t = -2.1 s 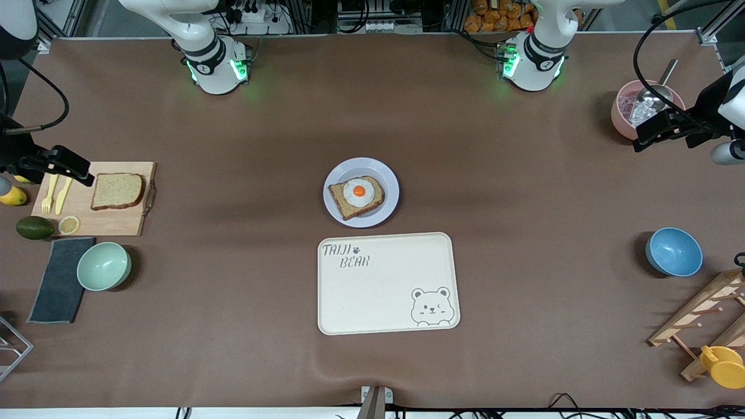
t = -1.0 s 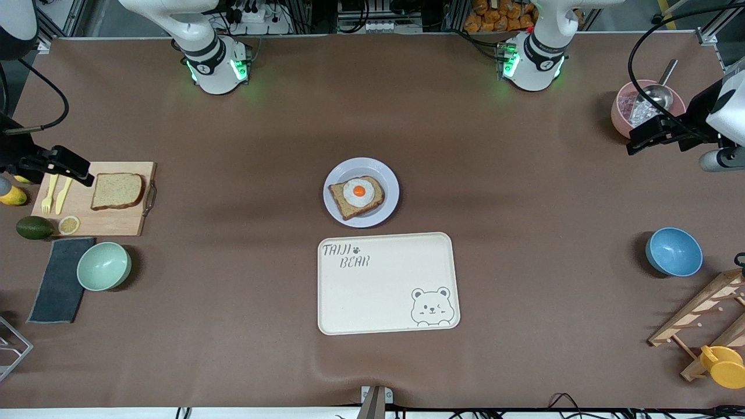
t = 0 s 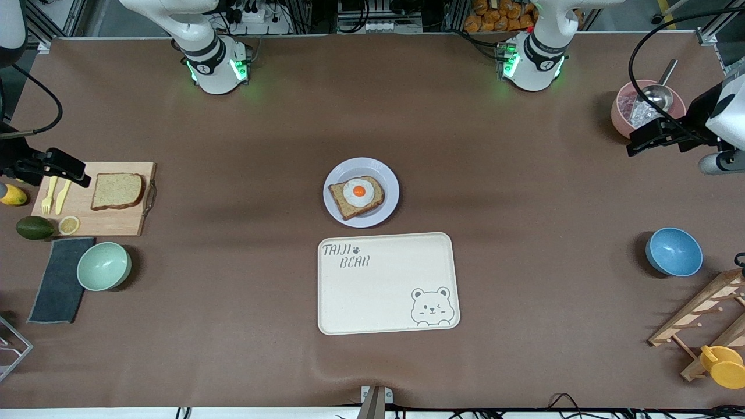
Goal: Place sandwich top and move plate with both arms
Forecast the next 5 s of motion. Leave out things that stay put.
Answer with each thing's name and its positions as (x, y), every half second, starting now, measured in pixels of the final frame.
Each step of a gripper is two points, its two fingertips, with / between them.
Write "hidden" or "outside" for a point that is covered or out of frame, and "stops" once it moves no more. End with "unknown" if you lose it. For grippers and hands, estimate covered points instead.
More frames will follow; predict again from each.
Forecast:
robot's left gripper: (630, 152)/(677, 148) (628, 154)/(674, 150) (626, 155)/(672, 151) (625, 161)/(667, 156) (611, 173)/(650, 168) (599, 180)/(637, 175) (580, 188)/(615, 184) (562, 187)/(593, 182) (533, 193)/(558, 186) (514, 211)/(537, 202) (493, 221)/(514, 211)
robot's right gripper: (42, 182)/(87, 183) (35, 182)/(79, 184) (38, 183)/(76, 187) (31, 187)/(67, 192) (31, 199)/(62, 202) (42, 201)/(68, 199) (60, 203)/(83, 199) (72, 206)/(91, 201) (86, 204)/(100, 200) (92, 202)/(102, 200) (97, 201)/(98, 200)

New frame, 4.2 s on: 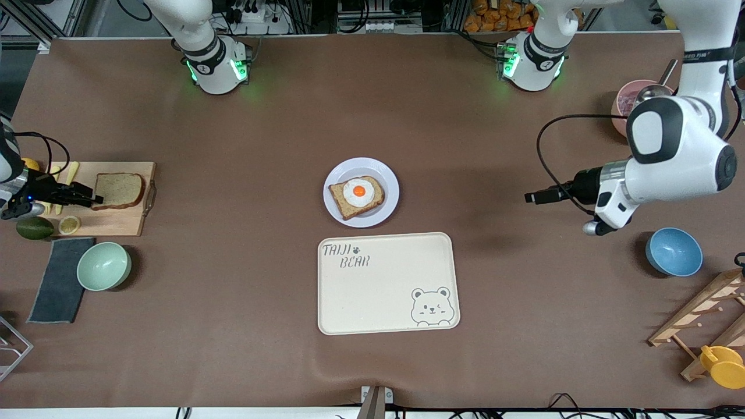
plain bread slice: (118, 191) (118, 191) (118, 192) (118, 192) (135, 191) (182, 187) (240, 184) (293, 183) (323, 186) (337, 189) (348, 189)
robot's left gripper: (527, 198)/(550, 190) (504, 215)/(526, 207) (488, 225)/(508, 215) (481, 228)/(501, 218) (484, 234)/(503, 225) (489, 243)/(509, 235) (489, 245)/(508, 240) (495, 249)/(510, 246) (486, 247)/(500, 245) (466, 247)/(480, 245) (429, 247)/(443, 247)
robot's right gripper: (89, 203)/(101, 200) (95, 202)/(101, 200) (98, 201)/(99, 201) (92, 203)/(93, 203) (106, 202)/(106, 202) (150, 203)/(152, 203) (218, 194)/(219, 194) (267, 189)/(268, 189) (299, 192)/(301, 192) (313, 193)/(314, 193) (326, 192)/(327, 193)

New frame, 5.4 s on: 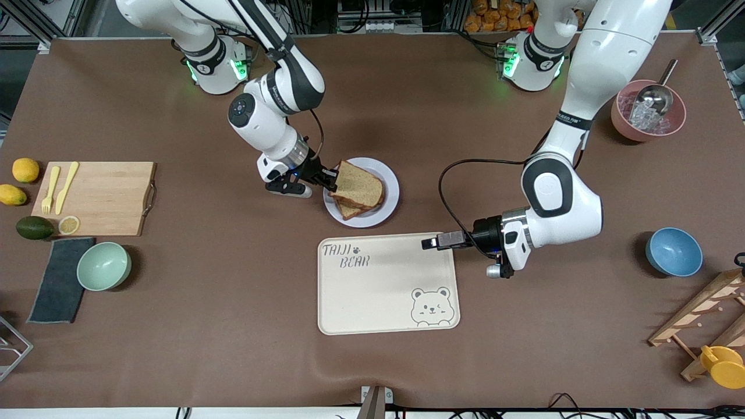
robot's left gripper: (422, 246)/(436, 246) (422, 245)/(435, 247) (422, 246)/(435, 247) (406, 242)/(418, 243) (402, 232)/(413, 235) (405, 212)/(418, 218) (405, 190)/(416, 199) (396, 182)/(405, 191) (393, 186)/(399, 191) (391, 188)/(396, 193) (389, 191)/(389, 191)
robot's right gripper: (332, 189)/(334, 189) (328, 189)/(337, 190) (321, 191)/(340, 194) (303, 204)/(326, 210) (256, 220)/(281, 227) (187, 232)/(212, 238) (103, 219)/(133, 220) (35, 170)/(77, 170) (62, 170)/(104, 169) (51, 176)/(98, 175) (43, 180)/(91, 181)

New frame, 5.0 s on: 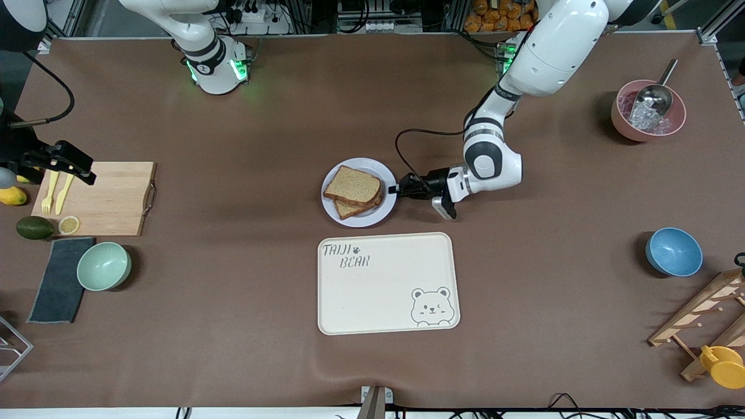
plain bread slice: (352, 186) (352, 197) (353, 208) (354, 219) (376, 241) (398, 262) (407, 274) (399, 270) stops
white round plate: (359, 192) (360, 202) (362, 212) (363, 223) (384, 244) (405, 265) (413, 276) (404, 272) stops
bread slice with egg topping: (354, 197) (355, 208) (356, 219) (358, 231) (379, 252) (400, 273) (408, 284) (399, 279) stops
robot's left gripper: (389, 191)/(389, 191) (386, 192)/(387, 193) (386, 204)/(386, 204) (396, 215)/(397, 216) (420, 230)/(420, 230) (448, 254)/(448, 254) (447, 268)/(447, 268) (430, 259)/(430, 260) (436, 263)/(437, 264) (447, 267)/(446, 266) (454, 261)/(461, 259)
robot's right gripper: (43, 180)/(91, 181) (39, 180)/(87, 181) (39, 180)/(86, 181) (31, 179)/(80, 181) stops

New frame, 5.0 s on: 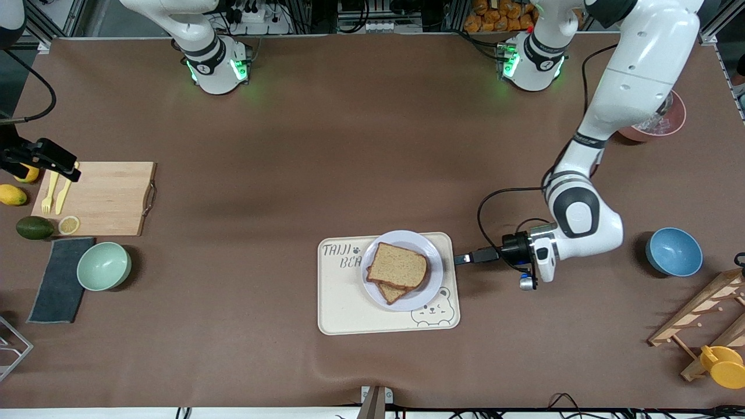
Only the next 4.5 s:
robot's left gripper: (454, 261)/(461, 259) (475, 257)/(490, 255) (509, 242)/(538, 240) (555, 226)/(596, 226) (576, 226)/(619, 224) (613, 202)/(660, 199) (636, 163)/(685, 158) (634, 151)/(682, 145) (645, 150)/(694, 145) (633, 151)/(681, 147)

